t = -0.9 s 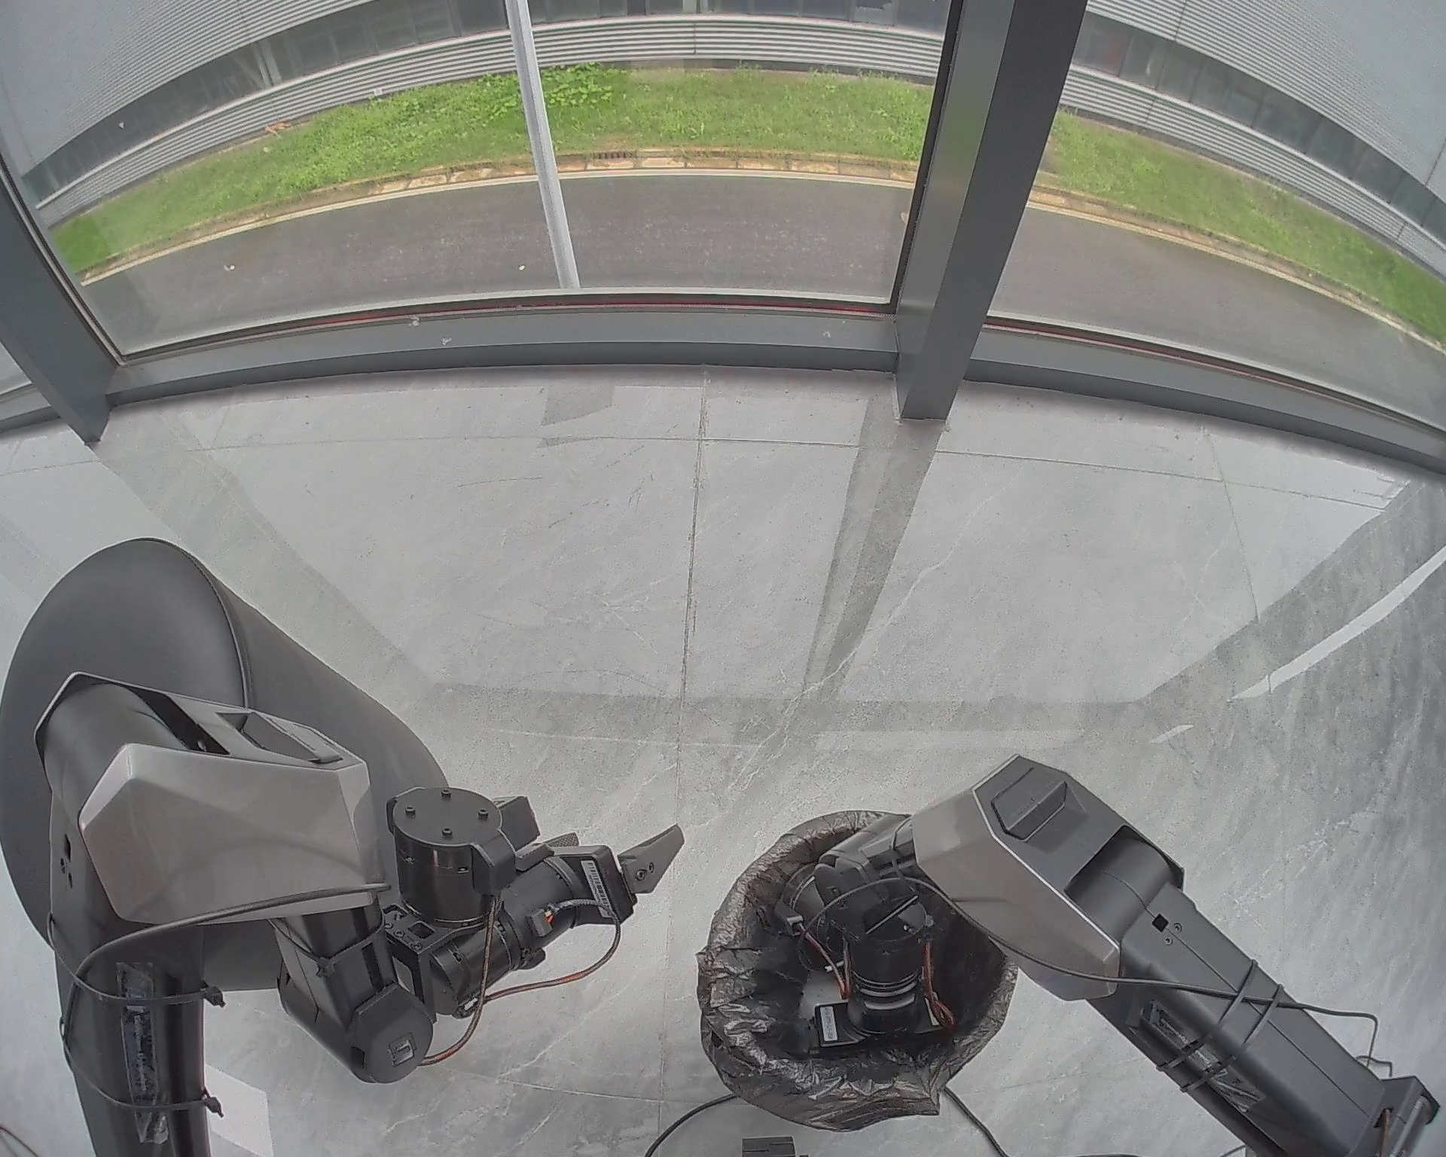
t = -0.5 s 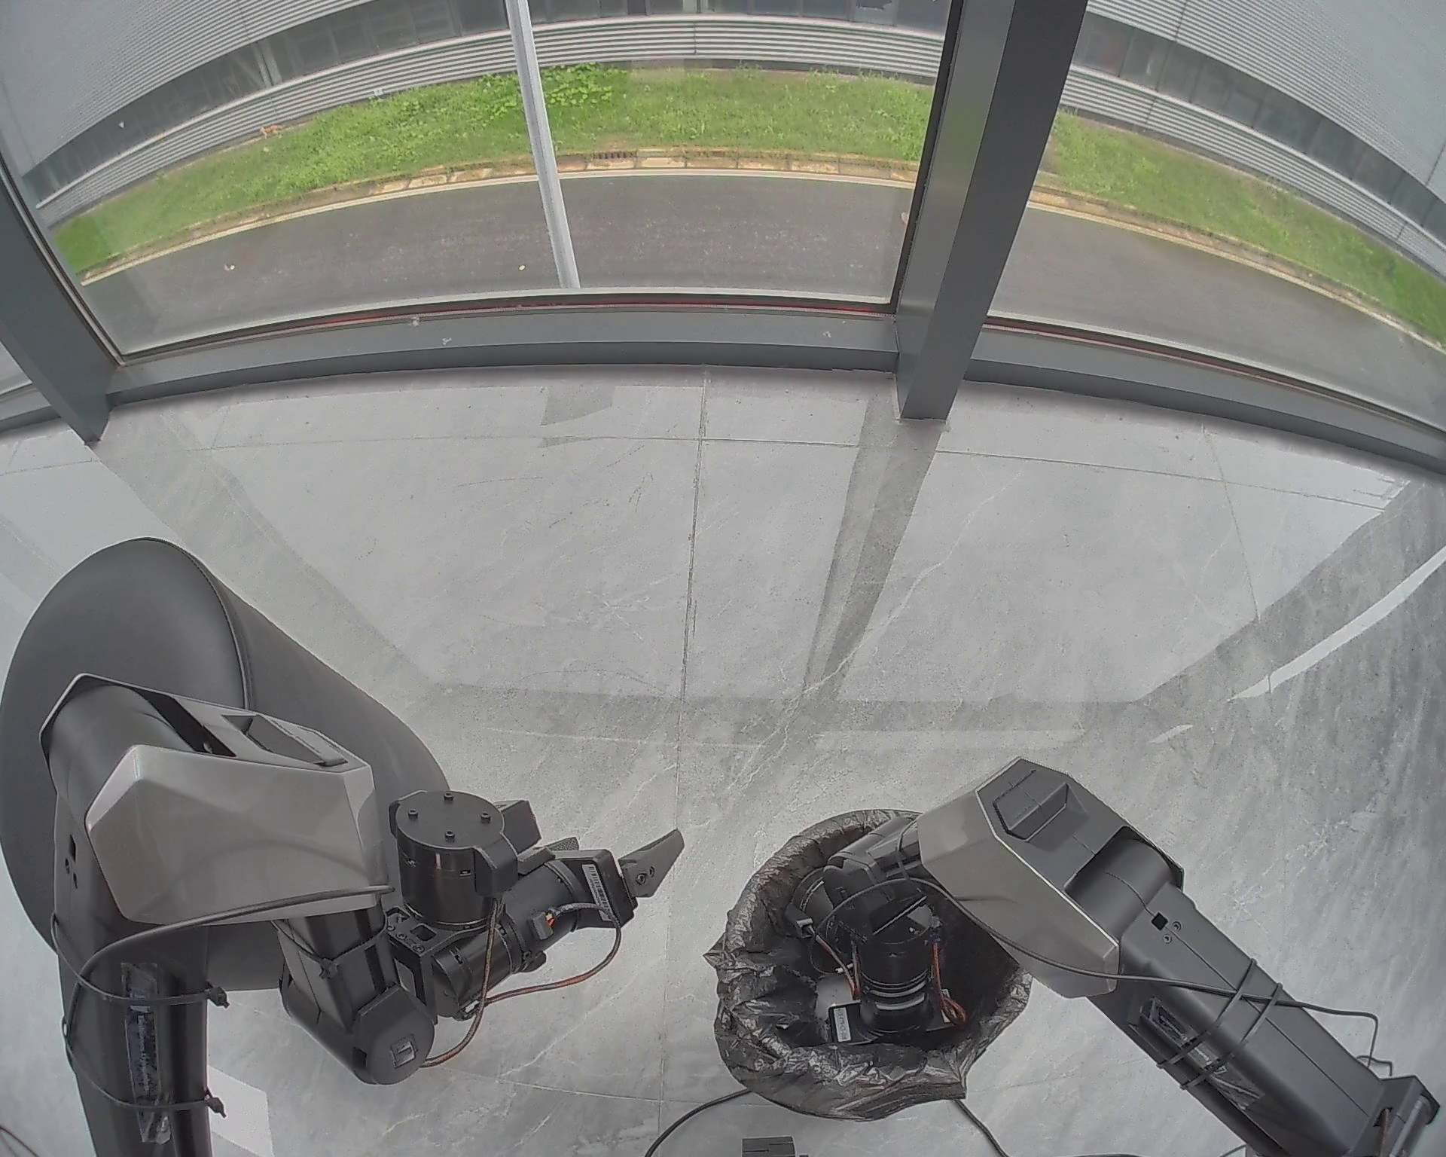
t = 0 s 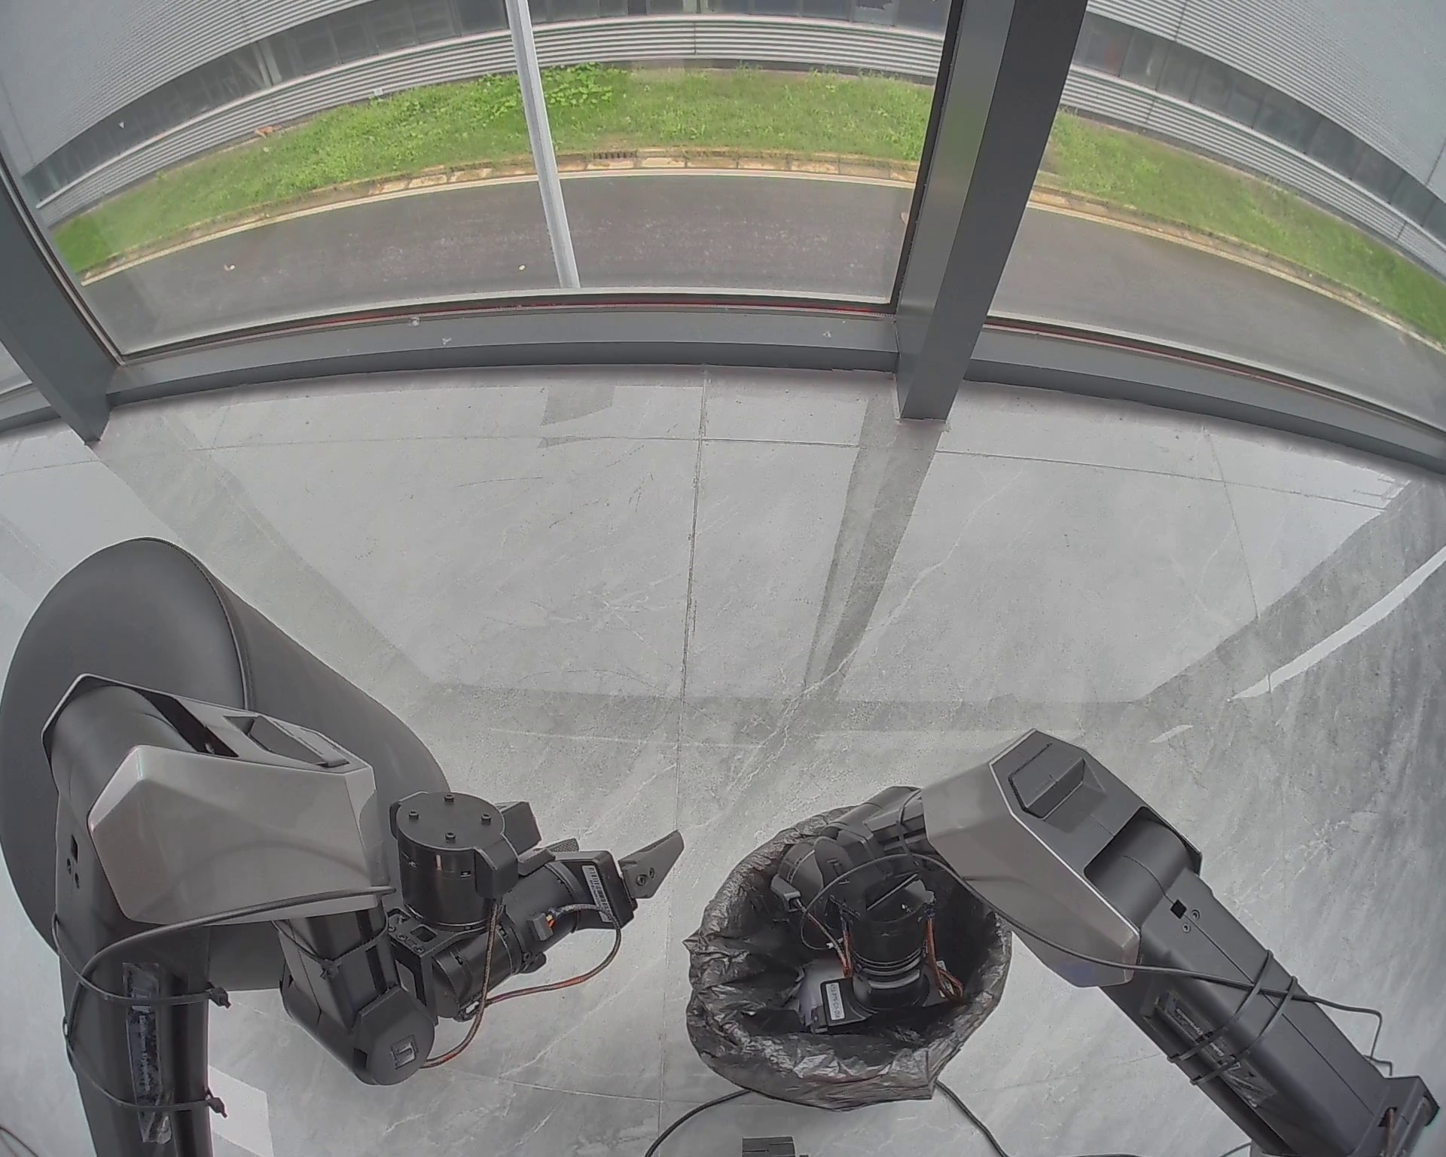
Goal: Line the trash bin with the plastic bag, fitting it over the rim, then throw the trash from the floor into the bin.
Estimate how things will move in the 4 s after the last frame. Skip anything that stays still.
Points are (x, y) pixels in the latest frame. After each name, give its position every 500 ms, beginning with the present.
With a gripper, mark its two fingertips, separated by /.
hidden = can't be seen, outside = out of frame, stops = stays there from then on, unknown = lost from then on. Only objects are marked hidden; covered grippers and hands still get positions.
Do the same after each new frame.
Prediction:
round trash bin: (847, 965) (834, 999) (888, 1051) stops
black plastic bag: (845, 960) (831, 994) (886, 1053) stops
robot's left gripper: (581, 845)/(678, 840) (581, 844)/(678, 838) (582, 842)/(680, 837) (582, 838)/(680, 833) (529, 766)/(642, 764) (282, 681)/(405, 695) (12, 757)/(92, 789) outside/(2, 861) unknown
robot's right gripper: (839, 1053)/(939, 1032) (821, 1006)/(928, 979) (797, 962)/(920, 926) (878, 975)/(1013, 920) (1086, 838)/(1219, 794) outside outside outside unknown

